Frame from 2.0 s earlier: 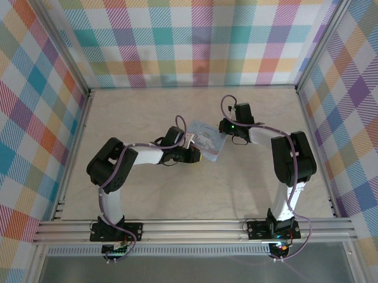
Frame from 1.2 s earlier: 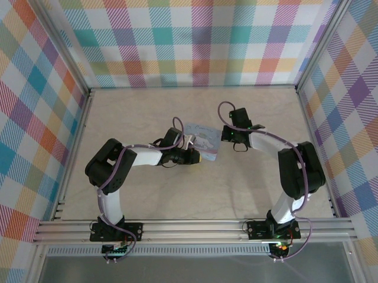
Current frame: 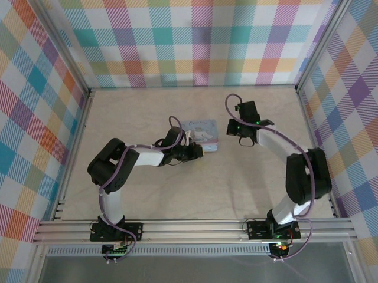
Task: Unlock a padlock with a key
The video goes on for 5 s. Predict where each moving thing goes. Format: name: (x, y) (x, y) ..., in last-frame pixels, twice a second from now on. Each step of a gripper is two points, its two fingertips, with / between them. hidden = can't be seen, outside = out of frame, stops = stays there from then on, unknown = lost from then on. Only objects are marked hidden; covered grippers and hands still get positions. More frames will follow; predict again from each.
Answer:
small silver key: hidden (233, 126) (232, 133) (231, 146) (228, 152) (222, 153) (216, 154) (212, 152) (211, 149) stops
robot's left gripper: (203, 153)/(204, 152) (204, 150)/(206, 150) (205, 149)/(207, 149) (206, 147)/(207, 147) (206, 147)/(207, 147) (207, 145)/(209, 144) (208, 143)/(209, 143) stops
robot's right gripper: (232, 125)/(233, 125) (235, 124)/(235, 124) (238, 133)/(238, 133) (237, 145)/(237, 145) (235, 150)/(235, 150) (226, 152)/(226, 152) (221, 152)/(221, 152) (215, 149)/(216, 149) (214, 148)/(214, 148) stops

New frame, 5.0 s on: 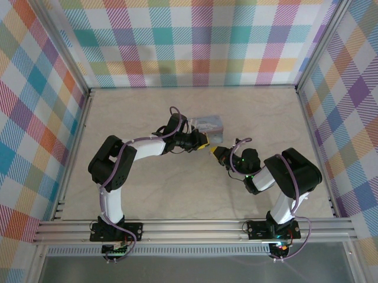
light blue cartoon tin box: (205, 131) (204, 129) (204, 129) (205, 128) (205, 127) (205, 127) (205, 127) (203, 126) (202, 125) stops
small blue padlock: (208, 144) (208, 143) (209, 141) (209, 141) (209, 140) (209, 140) (208, 140) (207, 138) (206, 137) (206, 134) (206, 132)
small silver key: (210, 147) (210, 147) (211, 144) (210, 143) (210, 143) (210, 143) (209, 143) (209, 142) (209, 141) (208, 138) (208, 136)
robot's left gripper: (209, 142)/(210, 141) (209, 141)/(210, 140) (209, 139)/(210, 138) (210, 138)/(211, 137) (210, 137)/(211, 136) (210, 137)/(211, 136) (209, 137)/(210, 137) (208, 137)/(209, 136) (208, 135)/(208, 134) (207, 132)/(208, 131) (207, 130)/(207, 129)
robot's right gripper: (213, 146)/(213, 146) (213, 145)/(213, 145) (215, 143)/(215, 143) (213, 143)/(213, 143) (212, 142)/(213, 142) (214, 142)/(214, 142) (214, 142)/(214, 142) (213, 141)/(213, 142) (212, 139)/(212, 139) (211, 135)/(211, 135) (210, 134)/(210, 134)

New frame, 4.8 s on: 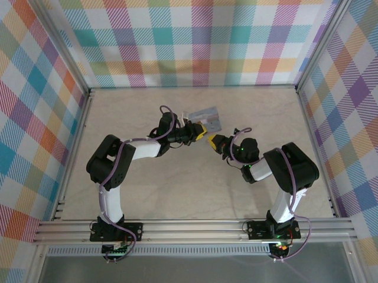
light blue cartoon tin box: (203, 123) (203, 122) (202, 121) (202, 121) (203, 124) (205, 131) (206, 133) (207, 135) stops
small blue padlock: (206, 133) (206, 131) (205, 131) (205, 131) (206, 137) (207, 148) (207, 151) (206, 152) (205, 152) hidden hidden
small silver key: (208, 137) (208, 135) (207, 134) (207, 134) (208, 139) (210, 152) hidden hidden hidden hidden hidden
robot's left gripper: (207, 131)/(208, 130) (207, 129)/(208, 128) (207, 131)/(208, 130) (206, 129)/(207, 129) (206, 133)/(207, 132) (208, 147)/(209, 146) stops
robot's right gripper: (210, 134)/(210, 135) (211, 132)/(211, 133) (211, 131)/(211, 132) (208, 130)/(208, 130) (209, 134)/(209, 134) (217, 147)/(218, 151) (220, 150)/(223, 152) (213, 153)/(219, 153) (206, 154)/(213, 152) (205, 151)/(209, 150) (203, 152)/(209, 149)

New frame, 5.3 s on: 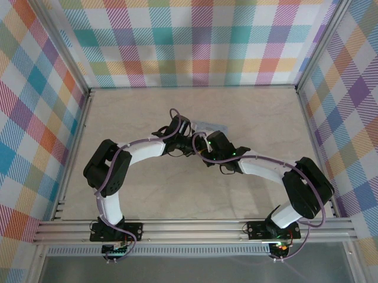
light blue cartoon tin box: (208, 137) (208, 138) (205, 141) (204, 141) (204, 142) (201, 141) (199, 141) (197, 141) (198, 140) (198, 140) (198, 137)
robot's left gripper: (207, 148)/(208, 147) (206, 148)/(207, 147) (198, 159)/(202, 157) (185, 148)/(194, 146) (183, 132)/(192, 130) (182, 139)/(190, 137) (177, 142)/(186, 140) (176, 141)/(185, 139) stops
robot's right gripper: (204, 152)/(208, 150) (203, 155)/(210, 152) (208, 160)/(215, 158) (210, 154)/(223, 153) (218, 145)/(231, 148) (211, 134)/(222, 137) (208, 132)/(218, 134) (212, 146)/(221, 145) (204, 166)/(211, 163) (200, 161)/(207, 158) (202, 158)/(202, 158)

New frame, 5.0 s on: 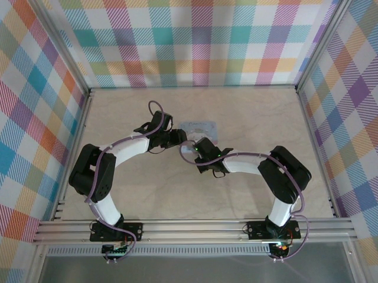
robot's left gripper: (176, 139)/(184, 137) (174, 138)/(183, 136) (176, 137)/(184, 135) (177, 138)/(185, 136) (172, 138)/(181, 135) (159, 143)/(176, 137) (149, 145)/(168, 140) (146, 148)/(164, 141) (145, 148)/(164, 142) (130, 137)/(151, 132) (104, 140)/(125, 136)
robot's right gripper: (202, 158)/(202, 158) (203, 162)/(203, 161) (202, 159)/(202, 159) (199, 158)/(199, 157) (197, 156)/(198, 156) (214, 147)/(215, 147) (241, 146)/(241, 146) (245, 144)/(246, 144) (240, 146)/(248, 146) (248, 132)/(269, 135) (260, 138)/(281, 142)

